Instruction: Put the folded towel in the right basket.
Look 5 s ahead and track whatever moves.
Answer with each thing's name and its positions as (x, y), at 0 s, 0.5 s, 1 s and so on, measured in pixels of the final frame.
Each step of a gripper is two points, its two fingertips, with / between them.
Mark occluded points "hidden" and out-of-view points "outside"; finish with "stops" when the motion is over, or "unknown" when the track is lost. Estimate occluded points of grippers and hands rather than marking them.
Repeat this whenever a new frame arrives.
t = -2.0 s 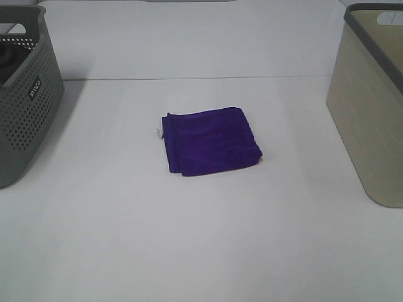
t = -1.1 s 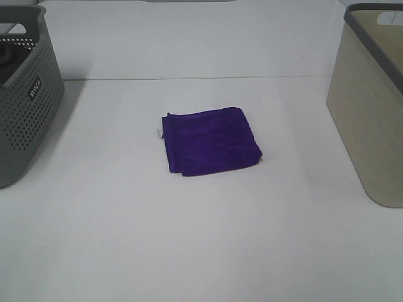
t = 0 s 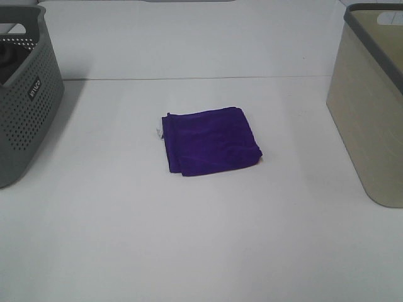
black robot gripper: outside outside outside outside outside outside outside (239, 92)/(284, 101) (237, 106)/(279, 115) (234, 120)/(275, 128) (218, 130)/(258, 137)

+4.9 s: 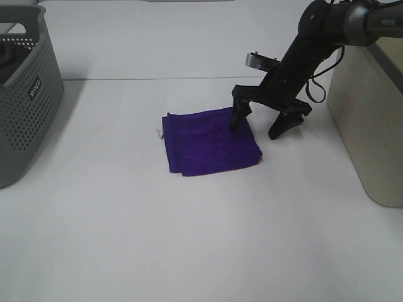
folded purple towel: (211, 141) (187, 143) (166, 153) (149, 160) hidden hidden hidden hidden hidden hidden hidden
black robot gripper: (232, 131)/(272, 138) (181, 128)/(222, 132) (174, 136)/(196, 136) (168, 143)/(176, 139) outside outside outside (379, 10)/(402, 13) outside outside outside

